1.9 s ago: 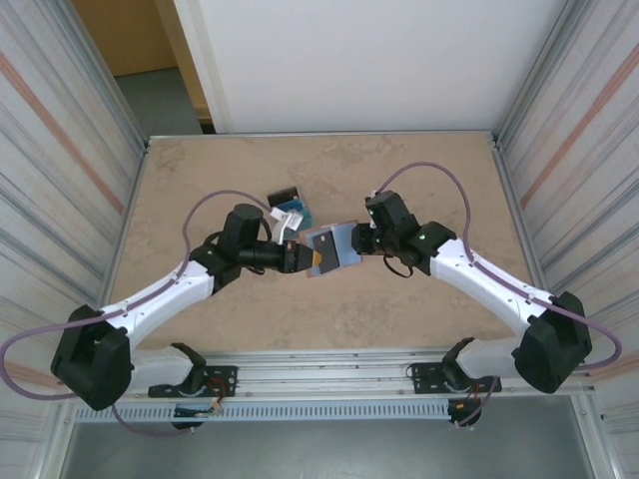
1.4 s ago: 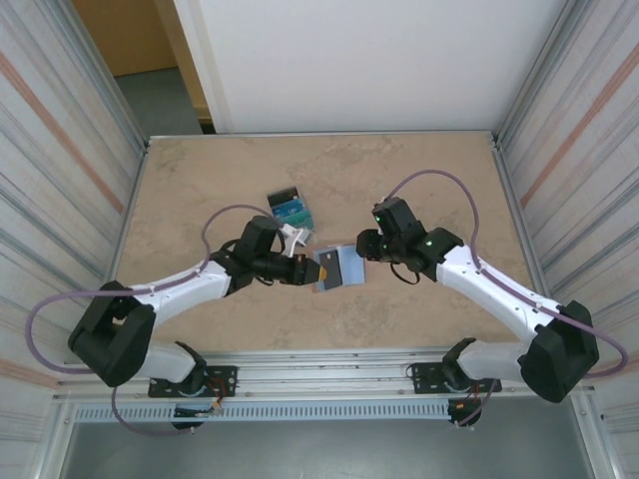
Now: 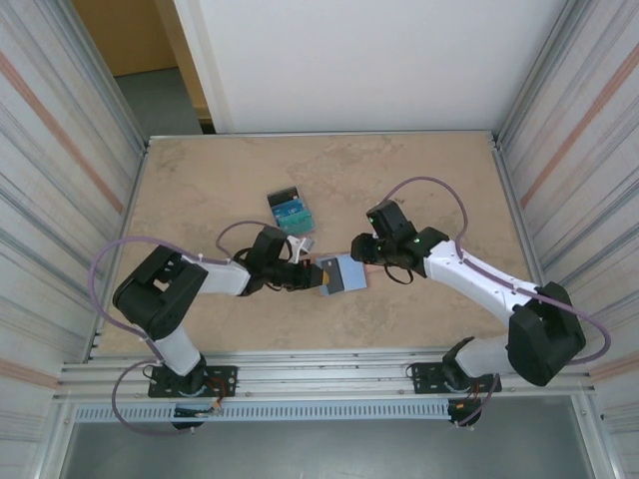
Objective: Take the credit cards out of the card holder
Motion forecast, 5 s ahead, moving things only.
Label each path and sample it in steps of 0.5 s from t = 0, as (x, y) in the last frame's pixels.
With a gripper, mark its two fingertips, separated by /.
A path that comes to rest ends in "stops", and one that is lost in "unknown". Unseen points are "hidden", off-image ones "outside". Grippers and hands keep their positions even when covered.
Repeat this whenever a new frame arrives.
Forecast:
robot's left gripper: (328, 282)/(329, 282) (319, 282)/(330, 280) (301, 282)/(316, 281) (305, 286)/(319, 285) (307, 287)/(319, 285) (305, 278)/(316, 276) (297, 278)/(313, 278) stops
robot's right gripper: (355, 247)/(367, 249) (347, 254)/(357, 255) (341, 262)/(349, 263) (336, 274)/(344, 275) (330, 279)/(338, 280) (324, 280)/(331, 281) (328, 278)/(335, 280) (330, 276)/(337, 277) (330, 276)/(336, 277) stops

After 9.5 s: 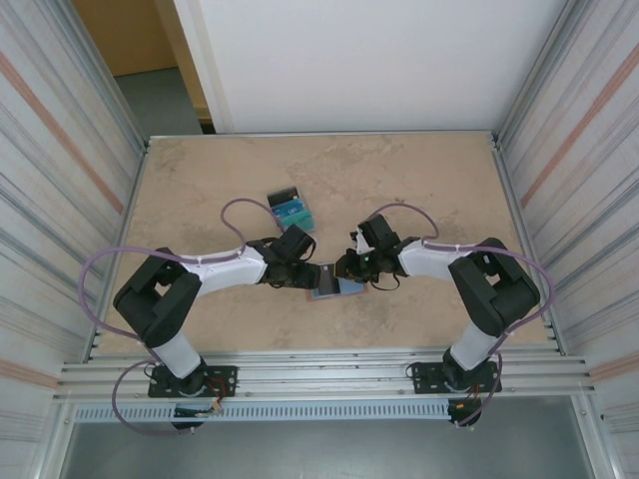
black credit card: (329, 279) (328, 278) (327, 276) (329, 275) (334, 273) (336, 272) (335, 272) (331, 272) (329, 273) (335, 274) (343, 270)
robot's right gripper: (334, 271)/(339, 273) (332, 274)/(337, 275) (330, 269)/(335, 271) (333, 269)/(334, 269) (342, 266)/(342, 266) (343, 265)/(343, 266) (342, 265)/(343, 265) (334, 266)/(339, 268) (334, 267)/(335, 268) (342, 266)/(342, 267) (348, 263)/(348, 263)

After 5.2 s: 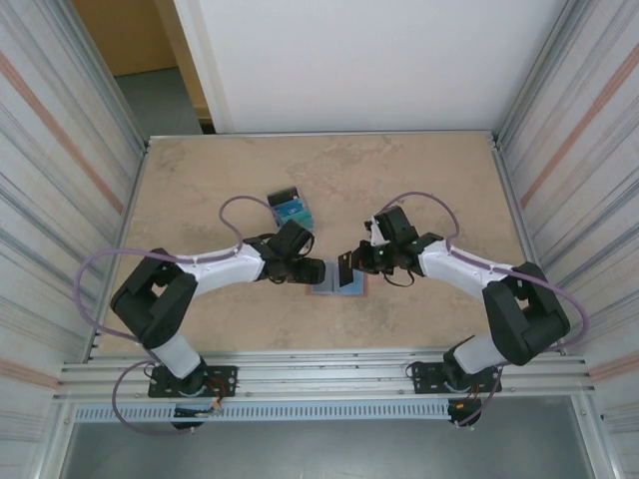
black credit card: (345, 268) (335, 252) (326, 243) (320, 237) (312, 228) (298, 214) (291, 205) (290, 203) (313, 209) (320, 243) (325, 254)
robot's left gripper: (296, 273)/(321, 275) (295, 255)/(316, 253) (307, 247)/(323, 245) (323, 240)/(328, 240) (323, 235)/(323, 235) (305, 216)/(305, 216) (301, 209)/(301, 209) (301, 207)/(302, 207) (273, 193)/(290, 205) (291, 206)/(302, 232) (321, 242)/(323, 262)
robot's right gripper: (350, 261)/(350, 261) (345, 248)/(345, 248) (334, 237)/(335, 237) (329, 230)/(329, 230) (329, 230)/(334, 231) (323, 228)/(330, 227) (303, 218)/(307, 216) (306, 213)/(306, 213) (328, 212)/(328, 212) (333, 244)/(333, 244) (334, 253)/(334, 253)

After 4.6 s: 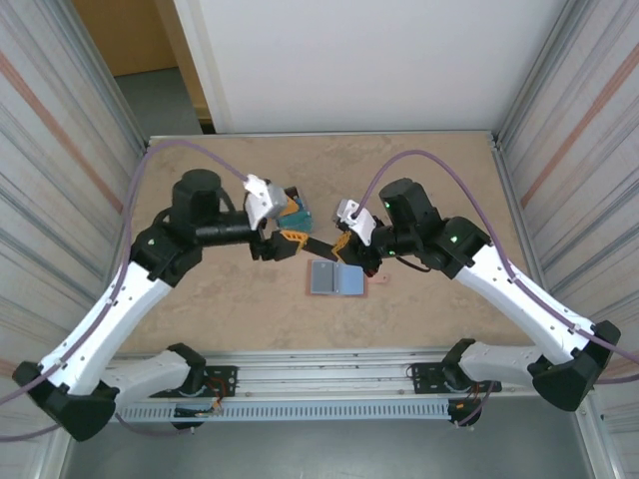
black credit card: (321, 249) (326, 254) (319, 240) (296, 202) (285, 190) stops
robot's left gripper: (298, 211)/(307, 238) (321, 242)/(322, 260) (321, 253)/(321, 253) (292, 202)/(293, 202) (283, 186)/(283, 187) stops
robot's right gripper: (332, 247)/(332, 247) (334, 254)/(334, 253) (334, 255)/(335, 250) (335, 258)/(348, 233) (336, 236)/(368, 212) (347, 220)/(384, 204) (359, 214)/(398, 200) stops

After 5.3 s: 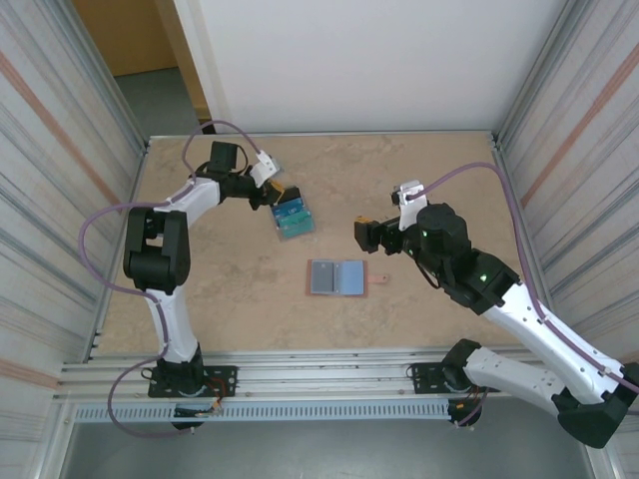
robot's left gripper: (282, 187)/(284, 191) (279, 184)/(284, 191) (268, 189)/(291, 211) (254, 209)/(283, 224) (231, 215)/(264, 220) (215, 224)/(250, 222) (215, 225)/(250, 222) (216, 225)/(250, 222) (214, 225)/(249, 223) (214, 227)/(248, 225) (215, 229)/(250, 228)
robot's right gripper: (359, 215)/(397, 202) (357, 217)/(394, 203) (349, 224)/(386, 213) (333, 247)/(364, 241) (313, 266)/(336, 261) (307, 280)/(329, 275) (308, 281)/(328, 278) (308, 282)/(323, 279) (306, 290)/(317, 286) (312, 284)/(324, 279) (328, 276)/(341, 272)

